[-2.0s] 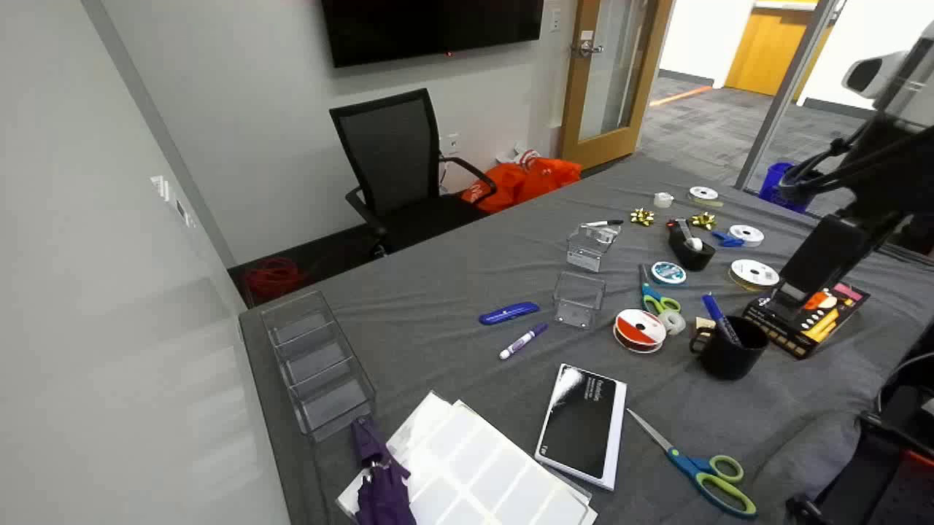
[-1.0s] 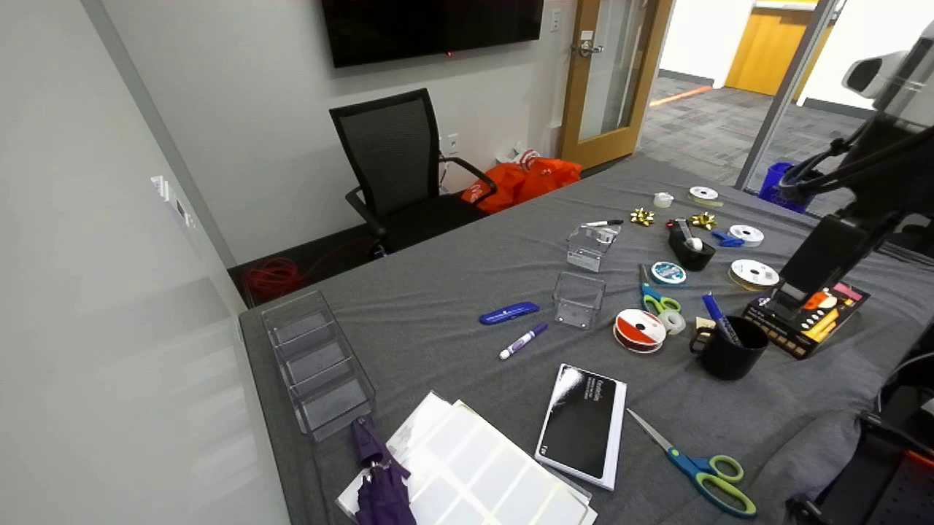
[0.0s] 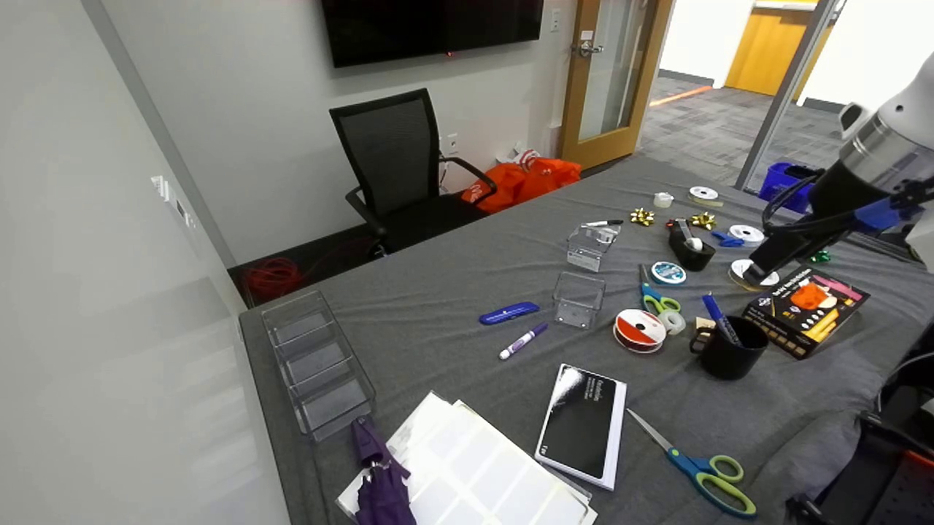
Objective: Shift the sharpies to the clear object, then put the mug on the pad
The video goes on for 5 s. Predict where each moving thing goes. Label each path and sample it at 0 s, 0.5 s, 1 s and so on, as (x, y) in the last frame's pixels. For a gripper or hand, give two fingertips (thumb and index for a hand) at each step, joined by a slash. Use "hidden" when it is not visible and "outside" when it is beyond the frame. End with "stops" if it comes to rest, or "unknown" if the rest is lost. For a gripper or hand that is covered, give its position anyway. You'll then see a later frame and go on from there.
gripper: (796, 257)/(753, 279) (798, 245)/(753, 269) (787, 246)/(742, 267) (777, 260)/(732, 279) (776, 267)/(739, 295) (755, 282)/(721, 309) (739, 289)/(705, 314) (728, 286)/(694, 309) (717, 292)/(691, 310) (703, 299)/(693, 307) (707, 310)/(697, 318)

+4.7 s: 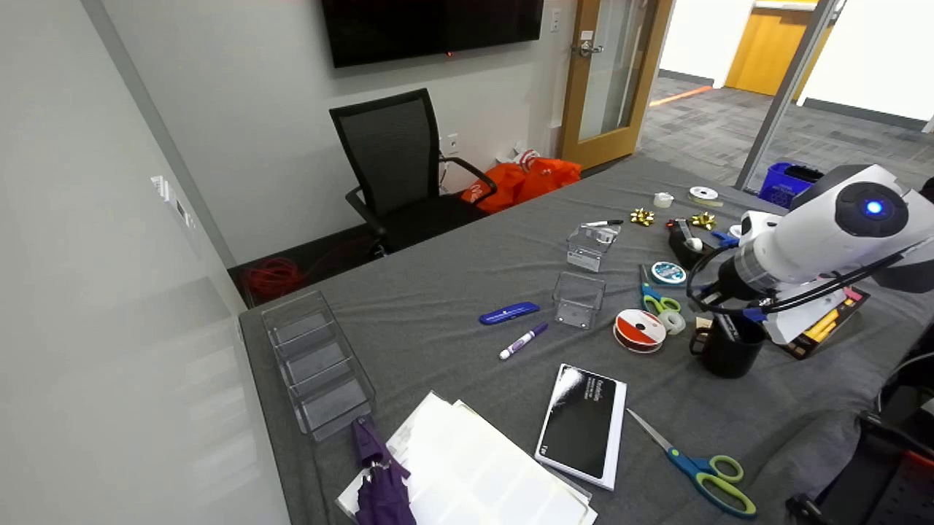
blue-capped gray marker: (728, 327) (737, 327) (746, 327) (747, 327) (720, 299) (671, 236) (621, 213) (598, 237) (588, 271) (581, 287) (578, 289)
blue-capped gray marker: (724, 328) (728, 326) (733, 325) (731, 326) (705, 301) (657, 239) (612, 214) (593, 237) (583, 271) (575, 286) (572, 287)
black mug: (728, 347) (733, 353) (737, 359) (741, 363) stops
human hand: outside outside outside outside outside outside (837, 197)/(839, 211) (844, 216)/(844, 230) (856, 218)/(855, 233) (881, 203)/(880, 226) outside
gripper: (703, 300)/(692, 307) (710, 313)/(704, 318) (724, 291)/(720, 294) (722, 288)/(718, 291) (704, 273)/(699, 274) (670, 198)/(663, 197) (625, 177)/(618, 174) (605, 214)/(598, 211) (593, 249)/(586, 247) (598, 254)/(579, 251) (628, 254)/(592, 250)

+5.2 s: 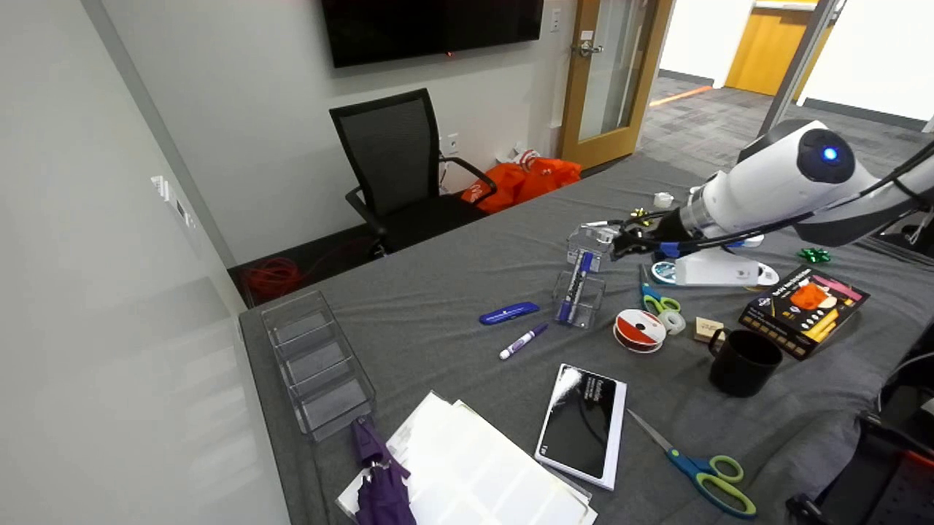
gripper: (652, 259)/(614, 258) (732, 323)/(693, 330) (750, 349)/(710, 359) (741, 349)/(701, 357) (737, 329)/(714, 332) (756, 293)/(756, 293) (770, 284)/(749, 289) (762, 290)/(727, 303) (752, 300)/(719, 315) (752, 305)/(718, 319) (734, 318)/(701, 331)

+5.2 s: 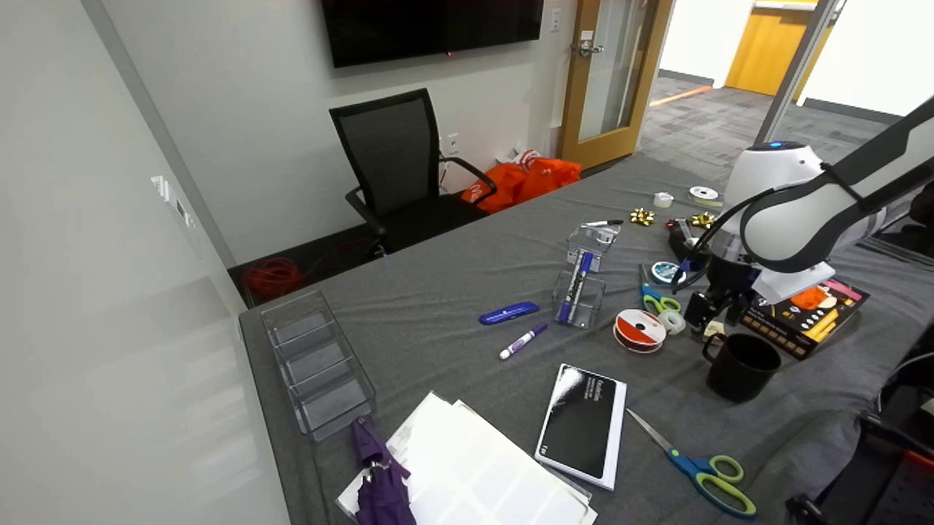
black mug: (741, 367) (741, 367) (741, 367) (742, 366) (739, 358) (715, 345) (680, 334) (640, 338) (621, 360) (618, 366) (605, 387)
human hand: outside outside outside outside outside outside (902, 160)/(916, 178) (882, 173)/(900, 196) outside outside outside
gripper: (729, 324)/(698, 339) (731, 341)/(702, 357) (716, 353)/(699, 363) (708, 357)/(702, 360) (706, 353)/(700, 356) (694, 327)/(687, 329) (661, 322)/(653, 322) (632, 329)/(622, 328) (621, 356)/(611, 354) (622, 358)/(612, 356) (611, 377)/(601, 375)

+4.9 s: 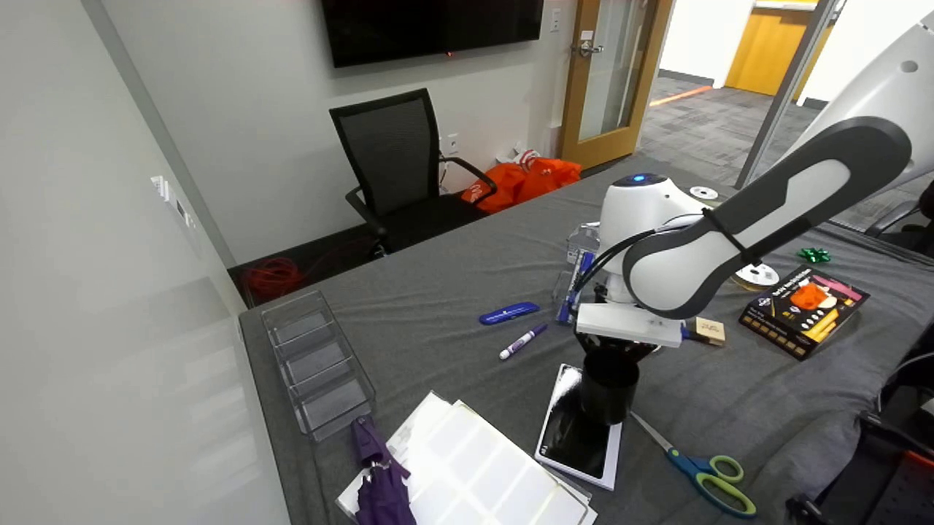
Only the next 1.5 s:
black mug: (609, 385) (585, 397) stops
gripper: (613, 375)/(604, 373) (595, 385)/(585, 383) (592, 384)/(569, 377) (614, 380)/(566, 370)

